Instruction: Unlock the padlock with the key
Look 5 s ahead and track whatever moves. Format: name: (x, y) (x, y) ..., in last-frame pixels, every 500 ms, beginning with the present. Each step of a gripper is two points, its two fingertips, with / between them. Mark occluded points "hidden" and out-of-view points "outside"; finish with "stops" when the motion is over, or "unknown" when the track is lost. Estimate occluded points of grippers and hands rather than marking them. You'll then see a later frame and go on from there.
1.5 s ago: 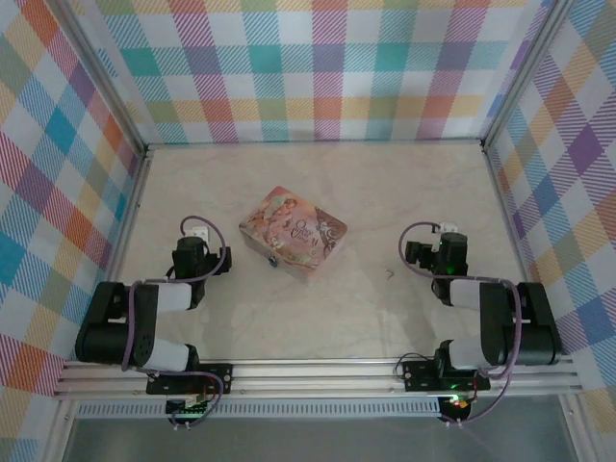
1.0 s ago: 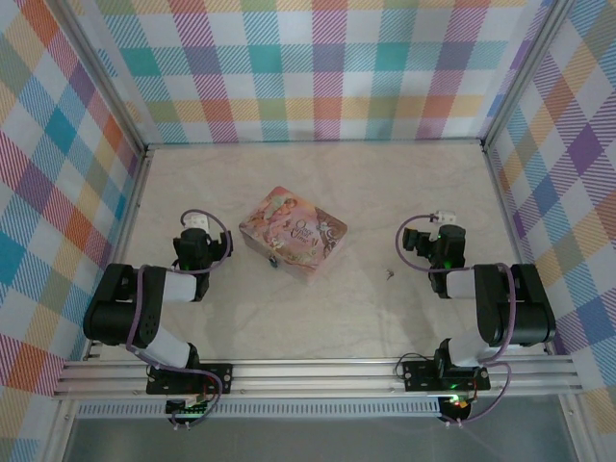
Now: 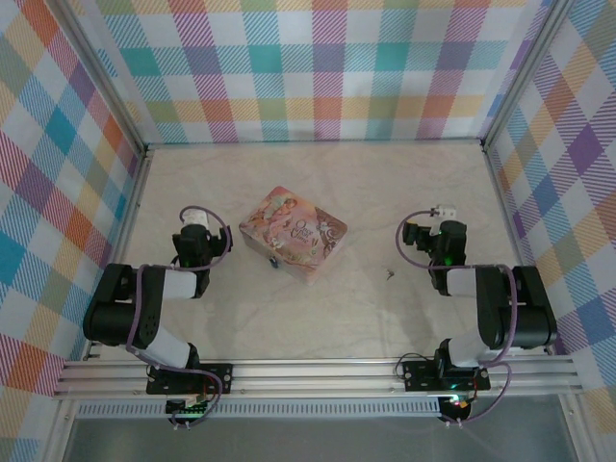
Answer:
pink illustrated tin box: (293, 232) (293, 232) (293, 232) (295, 232) (302, 233) (311, 227) (316, 223) stops
small blue padlock: (273, 261) (273, 261) (273, 261) (280, 261) (297, 263) (310, 257) (316, 254) stops
robot's left gripper: (189, 233)/(222, 228) (174, 199)/(205, 185) (230, 208)/(250, 195) (256, 216)/(273, 207) (260, 235)/(278, 226) (274, 226)/(292, 219) (271, 228)/(294, 218) (260, 227)/(283, 218) (285, 268)/(307, 263) (297, 273)/(319, 270) (300, 273)/(322, 269)
robot's right gripper: (411, 222)/(443, 224) (418, 193)/(448, 205) (375, 221)/(395, 234) (344, 250)/(365, 263) (329, 230)/(347, 242) (337, 206)/(356, 216) (337, 208)/(358, 219) (363, 212)/(386, 222) (381, 259)/(397, 264) (384, 269)/(397, 273) (391, 271)/(394, 272)

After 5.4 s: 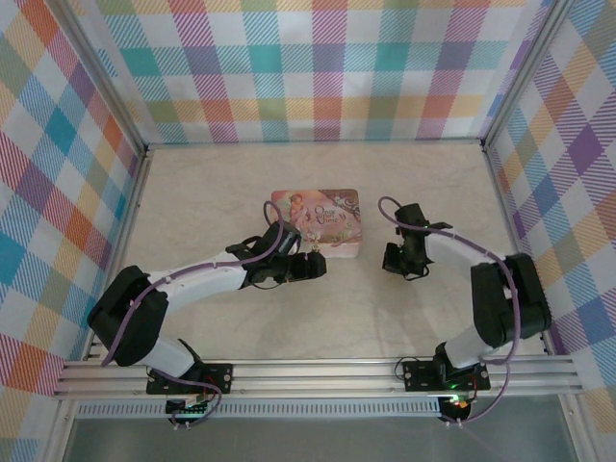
small metal key: hidden hidden hidden hidden (366, 236) (360, 238) (357, 240) (355, 240) (348, 231) (339, 221) (335, 198)
robot's left gripper: (300, 273)/(323, 269) (303, 262)/(325, 258) (338, 226)/(350, 222) (357, 228)/(366, 225) (363, 226)/(363, 226) (356, 233)/(357, 233) (354, 236)/(354, 236) (353, 239)/(353, 239) (352, 237)/(352, 237) (329, 223)/(340, 223) (305, 217)/(321, 211)
robot's right gripper: (391, 269)/(391, 269) (395, 245)/(396, 245) (382, 230)/(382, 230) (370, 230)/(371, 230) (370, 231)/(370, 231) (365, 234)/(381, 234) (360, 241)/(368, 240) (354, 243)/(359, 240) (354, 245)/(354, 245) (358, 244)/(358, 244) (365, 222)/(366, 222)

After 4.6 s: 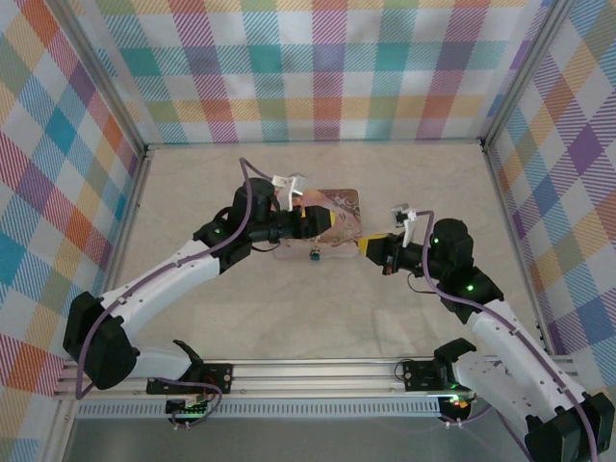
small metal key: (338, 218) (334, 193) (331, 168) (342, 161) (340, 166) (338, 169) (332, 176) (324, 202) (328, 218) (332, 216) (338, 218)
robot's left gripper: (321, 218)/(334, 218) (304, 217)/(319, 210) (306, 186)/(320, 176) (328, 167)/(340, 153) (335, 164)/(343, 154) (338, 163)/(338, 162) (333, 166)/(333, 166) (319, 205)/(319, 205) (323, 221)/(324, 221) (330, 211)/(330, 211) (337, 210)/(337, 210)
robot's right gripper: (360, 242)/(360, 241) (363, 216)/(364, 216) (357, 176)/(358, 175) (348, 169)/(348, 168) (339, 173)/(340, 172) (339, 173)/(339, 172) (345, 189)/(364, 174) (361, 221)/(383, 214) (344, 228)/(353, 230) (344, 219)/(346, 219) (343, 220)/(344, 220)

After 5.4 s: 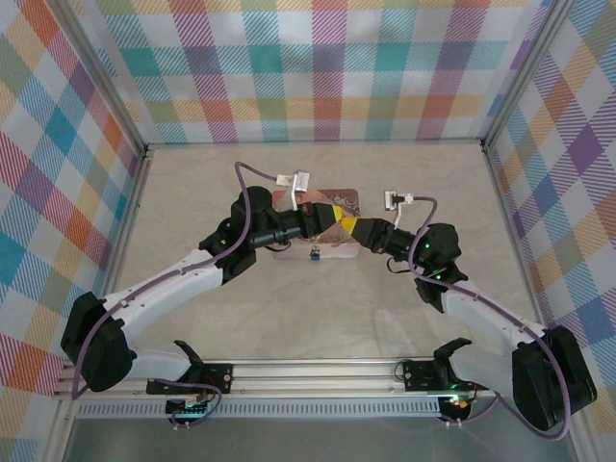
small metal key: (341, 220) (342, 220) (343, 221) (347, 231) (352, 241) (355, 244) hidden hidden hidden hidden hidden
robot's left gripper: (342, 212)/(342, 212) (343, 212)/(343, 212) (340, 212)/(344, 212) (318, 218)/(332, 216) (294, 262)/(315, 259) (287, 254)/(309, 249) (278, 240)/(303, 234) (285, 253)/(312, 251) (300, 255)/(325, 258) (312, 249)/(334, 258) (320, 251)/(337, 259)
robot's right gripper: (344, 220)/(344, 220) (344, 220)/(344, 220) (345, 221)/(345, 221) (351, 229)/(351, 228) (358, 236)/(358, 236) (358, 238)/(359, 238) (359, 234)/(359, 234) (354, 181)/(355, 181) (348, 175)/(348, 175) (346, 182)/(346, 182) (344, 185)/(345, 185)

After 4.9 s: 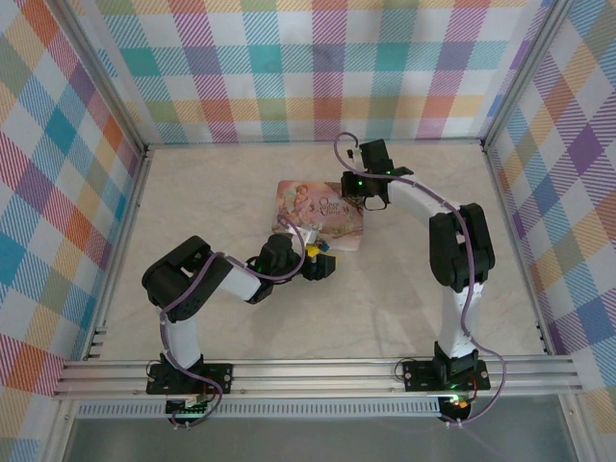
robot's left gripper: (320, 250)/(336, 258) (319, 247)/(333, 252) (313, 243)/(329, 247) (317, 244)/(329, 247) (314, 246)/(326, 248) (315, 246)/(326, 248) (320, 238)/(332, 239) (319, 239)/(330, 238) (324, 236)/(330, 236) stops

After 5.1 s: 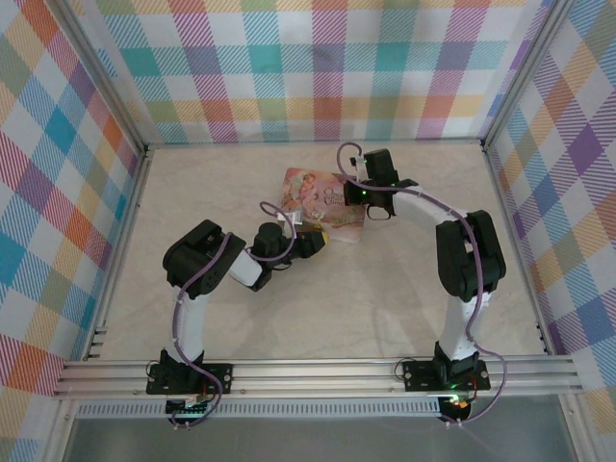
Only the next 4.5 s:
pink illustrated tin box: (322, 205) (322, 205) (324, 206) (334, 210) (339, 210) (341, 208) (341, 204) (341, 201) stops
small metal key: hidden hidden hidden (366, 229) (368, 241) (367, 249) (362, 247) (356, 245) (351, 242) (349, 240)
robot's left gripper: (323, 236)/(326, 236) (318, 239)/(319, 239) (318, 239)/(319, 239) (328, 244)/(329, 244) (339, 245)/(340, 244) (340, 241)/(341, 240) (340, 238)/(342, 237) (343, 230)/(344, 229) stops
robot's right gripper: (346, 191)/(347, 191) (349, 194)/(349, 194) (356, 197)/(356, 197) (368, 222)/(368, 222) (374, 241)/(375, 241) (374, 253)/(374, 254) (374, 250)/(375, 251) (365, 245)/(366, 246) (353, 245)/(353, 245) (351, 240)/(351, 240)

